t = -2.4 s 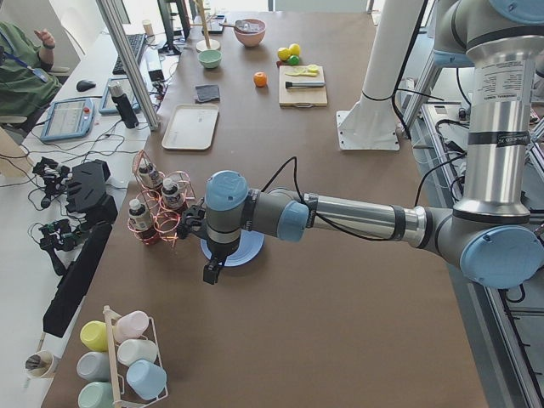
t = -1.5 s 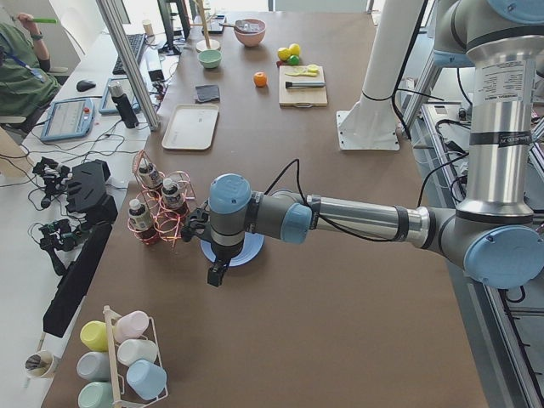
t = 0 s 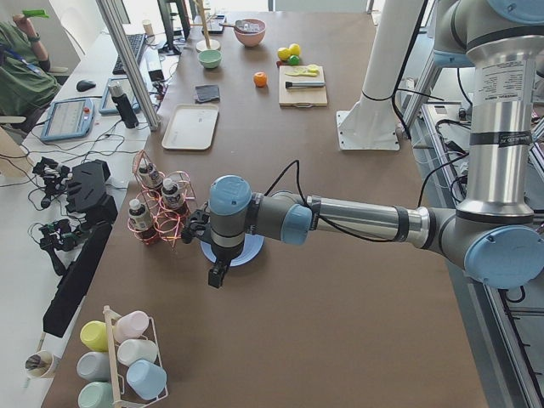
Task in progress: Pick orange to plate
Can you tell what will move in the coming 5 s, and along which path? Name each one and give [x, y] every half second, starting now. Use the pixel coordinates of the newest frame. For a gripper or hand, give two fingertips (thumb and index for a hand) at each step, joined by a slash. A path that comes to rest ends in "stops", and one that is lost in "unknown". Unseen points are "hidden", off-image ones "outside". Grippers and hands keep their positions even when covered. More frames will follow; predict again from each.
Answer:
green-handled reacher stick: [15, 15] [24, 22] [27, 22] [28, 22] [29, 21] [28, 18] [38, 20] [53, 25] [68, 29] [50, 40] [28, 52]
hand on the left: outside [37, 20]/[42, 23] [34, 21]/[38, 21] [31, 21]/[32, 20] [28, 21]/[27, 18] [29, 18]/[28, 14] [37, 23]/[38, 20] [49, 31]/[52, 31] [62, 39]/[67, 42] [48, 56]/[53, 59] [31, 73]/[36, 76]
hand on the right: [14, 19]/[20, 15] [11, 21]/[11, 16] [10, 22]/[10, 17] [9, 22]/[9, 17] [8, 22]/[8, 18] [8, 19]/[8, 15] [22, 21]/[25, 18] [43, 24]/[48, 24] [64, 27]/[72, 30] [40, 39]/[42, 42] [10, 51]/[6, 54]
robot's left gripper: [219, 284]/[233, 257] [219, 283]/[233, 256] [218, 282]/[233, 255] [218, 282]/[233, 255] [219, 283]/[233, 256] [219, 283]/[233, 256] [218, 282]/[232, 255] [211, 276]/[228, 250] [208, 276]/[226, 252] [212, 273]/[226, 248] [217, 272]/[226, 247]

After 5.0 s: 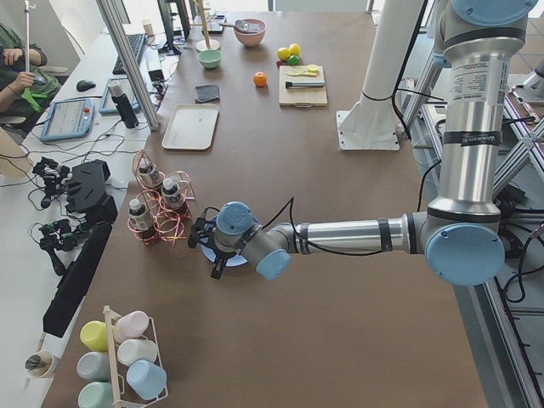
blue plate: [232, 245] [233, 242] [235, 239] [242, 234] [249, 226] [246, 196] [244, 165] [252, 140] [260, 126] [263, 125] [266, 124]
green-handled reacher stick: [27, 53] [60, 49] [84, 46] [90, 47] [95, 48] stops
hand on the left: [30, 74]/[35, 77] [52, 64]/[57, 67] [66, 59]/[72, 62] [64, 64]/[72, 67] [63, 70]/[72, 72] [62, 71]/[71, 73] [61, 71]/[70, 74] [52, 69]/[59, 73] [45, 71]/[52, 75] [43, 77]/[51, 82] [41, 84]/[49, 89]
hand on the right: [8, 52]/[3, 54] [49, 49]/[51, 53] [79, 47]/[87, 50] [89, 45]/[97, 46] [99, 43]/[106, 42] [98, 44]/[106, 42] [97, 45]/[105, 43] [64, 59]/[70, 62] [41, 70]/[46, 76] [39, 75]/[43, 81] [37, 81]/[40, 87]
robot's left gripper: [217, 272]/[226, 247] [225, 269]/[233, 246] [230, 271]/[238, 248] [233, 270]/[238, 254] [237, 260]/[238, 258] [229, 234]/[229, 233] [236, 191]/[236, 190] [252, 159]/[252, 158] [262, 139]/[262, 138] [269, 136]/[269, 136] [265, 138]/[264, 131]
robot's right gripper: outside outside outside outside outside outside [256, 3]/outside [247, 24]/[250, 18] [244, 45]/[247, 38] [247, 54]/[250, 47] [250, 65]/[253, 57]

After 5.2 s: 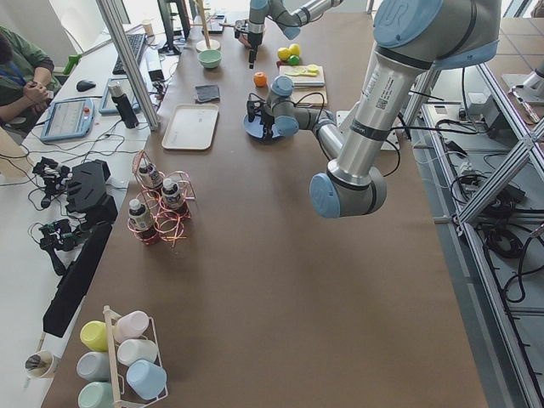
orange: [260, 79] [260, 79] [260, 79] [260, 79] [257, 78] [253, 77] [259, 94] [264, 111] [268, 121] stops
robot's left gripper: [263, 140]/[262, 127] [259, 140]/[258, 123] [258, 139]/[256, 122] [258, 139]/[256, 122] [256, 139]/[254, 122] [239, 156]/[242, 138] [214, 184]/[222, 166] [195, 214]/[206, 194] [192, 223]/[202, 202] [194, 228]/[203, 206] [205, 243]/[215, 220]
robot's right gripper: [251, 69]/[254, 61] [253, 80]/[255, 71] [256, 85]/[258, 75] [257, 86]/[259, 77] [252, 84]/[254, 77] [249, 83]/[252, 76] [259, 103]/[262, 95] [264, 119]/[265, 111] [263, 126]/[264, 118] [258, 117]/[261, 106] [252, 76]/[255, 66]

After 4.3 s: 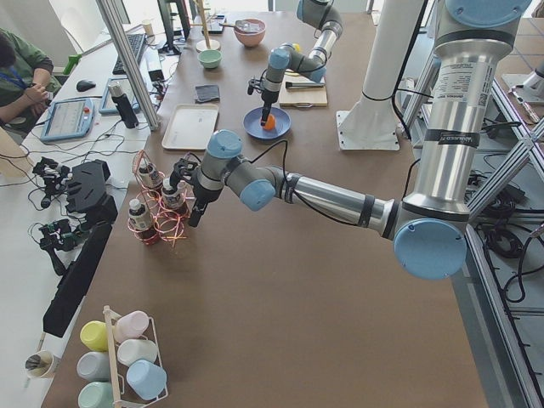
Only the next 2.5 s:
robot's left gripper: [192, 225]/[202, 204] [201, 236]/[210, 214] [208, 261]/[220, 237] [213, 286]/[228, 260] [224, 297]/[237, 267] [226, 298]/[238, 268]
robot's right gripper: [262, 125]/[264, 114] [253, 91]/[256, 81] [253, 46]/[254, 37] [261, 7]/[261, 0] outside outside

